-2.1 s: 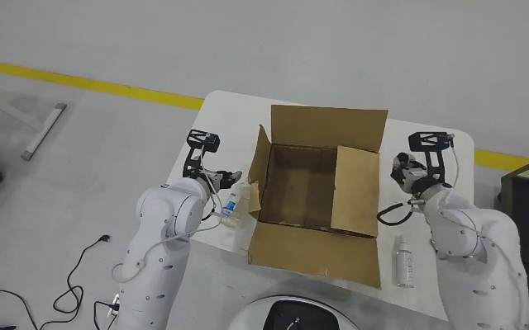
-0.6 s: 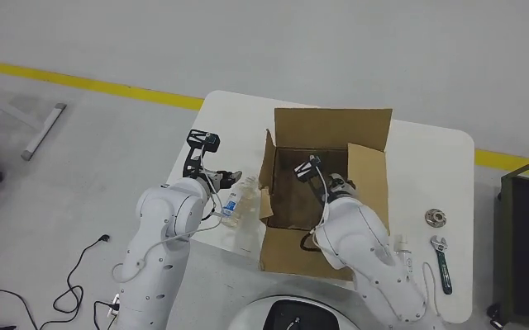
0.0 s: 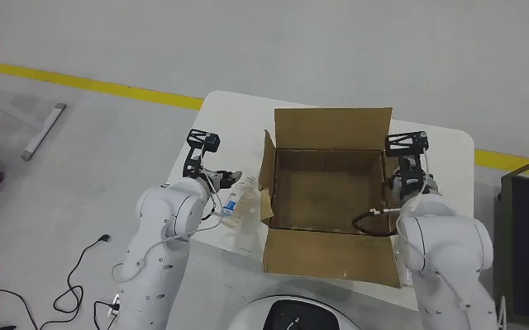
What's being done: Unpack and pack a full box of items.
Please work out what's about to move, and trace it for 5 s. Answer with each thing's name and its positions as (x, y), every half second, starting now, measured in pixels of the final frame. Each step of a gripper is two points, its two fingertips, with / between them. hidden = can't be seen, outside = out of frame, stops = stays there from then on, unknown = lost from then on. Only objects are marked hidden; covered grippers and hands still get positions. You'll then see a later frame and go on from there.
cardboard box: (329, 191) (329, 191) (329, 191) (329, 191) (320, 190) (326, 180) (337, 174) (342, 176) stops
robot's left gripper: (196, 164)/(243, 175) (196, 164)/(243, 175) (196, 164)/(243, 175) (196, 164)/(243, 175) (196, 164)/(243, 175) (196, 164)/(243, 175) (196, 164)/(243, 175) (196, 164)/(243, 175) (196, 164)/(243, 175) (196, 164)/(243, 175) (210, 183)/(246, 211)
robot's right gripper: (401, 168)/(401, 168) (401, 179)/(401, 179) (410, 150)/(411, 151) (425, 168)/(460, 181) (391, 183)/(416, 195) (407, 179)/(408, 180) (415, 185)/(416, 186) (425, 190)/(425, 190) (469, 159)/(492, 178) (491, 156)/(520, 170) (526, 158)/(527, 158)

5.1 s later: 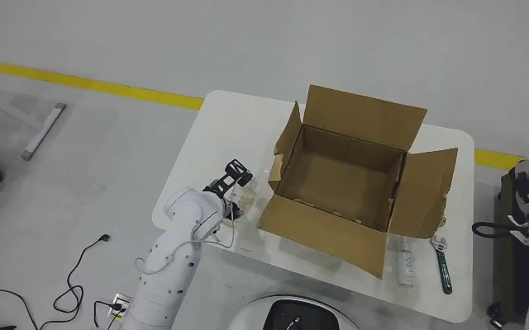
cardboard box: (342, 177) (342, 177) (342, 177) (342, 177) (342, 177) (341, 177) (336, 177) (312, 181) (302, 182) (305, 184) (305, 187)
clear water bottle with blue label: (241, 202) (241, 202) (242, 203) (238, 199) (230, 193) (216, 179) (216, 169) (216, 148) (252, 152) (263, 159) (277, 165)
robot's left gripper: (211, 184)/(244, 216) (215, 188)/(248, 218) (221, 192)/(252, 220) (227, 198)/(249, 217) (221, 194)/(238, 206) (205, 176)/(227, 186) (206, 166)/(229, 176) (203, 147)/(227, 156) (253, 154)/(273, 168) (254, 156)/(274, 170) (274, 168)/(292, 183)
robot's right gripper: (520, 160)/(520, 160) (504, 163)/(505, 163) (500, 168)/(501, 168) (499, 168)/(500, 168) (479, 159)/(498, 175) (423, 170)/(444, 197) (414, 181)/(420, 188) (386, 197)/(386, 197) (375, 198)/(375, 198) (380, 199)/(380, 199) (385, 212)/(385, 212)

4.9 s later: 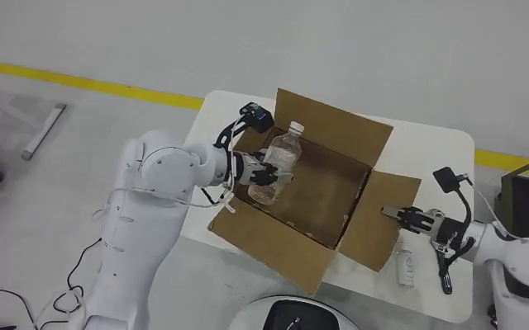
clear water bottle with blue label: (277, 164) (280, 169) (281, 172) (283, 174) (287, 179) (286, 183) (286, 186) (296, 196) (303, 201) stops
robot's left gripper: (273, 163)/(292, 179) (280, 174)/(299, 188) (271, 173)/(291, 183) (272, 174)/(292, 183) (278, 182)/(298, 191) (277, 184)/(297, 191) (276, 189)/(296, 195) (273, 184)/(309, 195) (272, 156)/(314, 176) (252, 132)/(297, 162) (224, 133)/(268, 161)
robot's right gripper: (380, 210)/(381, 210) (392, 206)/(392, 207) (395, 185)/(409, 199) (430, 182)/(448, 200) (457, 171)/(459, 172) (463, 168)/(463, 168) (461, 166)/(461, 166) (458, 168)/(458, 168) (421, 179)/(437, 180) (413, 180)/(430, 181) (410, 182)/(427, 183)

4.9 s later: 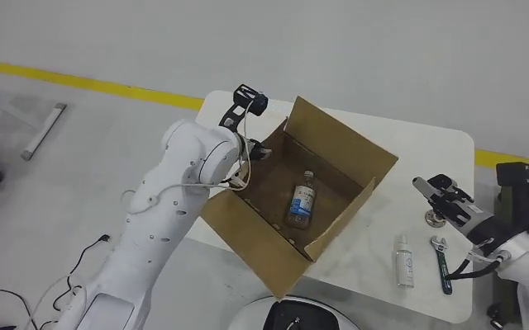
cardboard box: (303, 193) (303, 193) (313, 189) stops
clear water bottle with blue label: (303, 201) (303, 201) (312, 200) (315, 197) stops
robot's left gripper: (227, 129)/(273, 156) (235, 153)/(271, 176) (257, 158)/(258, 159) (257, 164)/(258, 164) (240, 171)/(272, 169) (231, 166)/(273, 165) stops
robot's right gripper: (410, 181)/(429, 183) (409, 183)/(425, 184) (415, 181)/(430, 185) (427, 168)/(446, 176) (389, 176)/(436, 169) (360, 175)/(415, 159) (392, 169)/(415, 167) (413, 180)/(422, 184) (460, 164)/(501, 178) (481, 197)/(522, 196) (473, 237)/(474, 237)

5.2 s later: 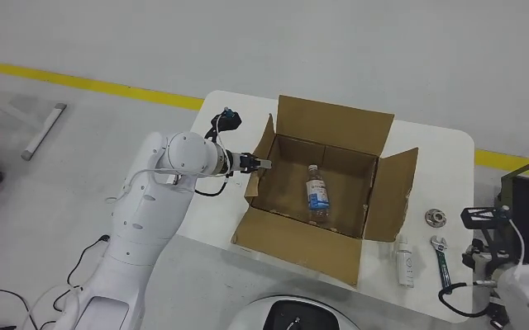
small spray bottle: (405, 263) (405, 263) (405, 263) (407, 260) (417, 243) (427, 227) (433, 215) (419, 224) (372, 189) (342, 190) (336, 200)
robot's right gripper: (470, 249)/(471, 249) (434, 266)/(435, 266) (396, 263)/(436, 267) (384, 267)/(427, 271) (389, 268)/(414, 270) (400, 255)/(414, 258) (419, 226)/(426, 223) (407, 239)/(411, 233) (360, 193)/(368, 191) (333, 199)/(344, 200) (326, 207)/(338, 207)

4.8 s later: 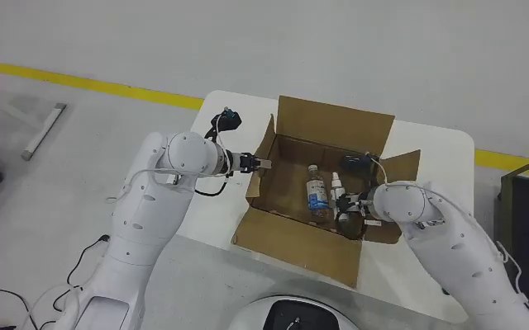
clear water bottle with blue label: (317, 194) (316, 195) (314, 195) (312, 196) (303, 196) (295, 191) (292, 188) stops
small spray bottle: (339, 198) (331, 204) (331, 203) (331, 202) (323, 208) (318, 202) (311, 200) stops
robot's right gripper: (329, 205)/(341, 205) (322, 210)/(334, 210) (316, 210)/(328, 209) (318, 199)/(331, 198) (312, 217)/(324, 215) (307, 206)/(318, 209) (300, 201)/(310, 207) (288, 189)/(323, 206) (330, 169)/(362, 177) (476, 200)/(477, 200) (500, 251)/(500, 251)

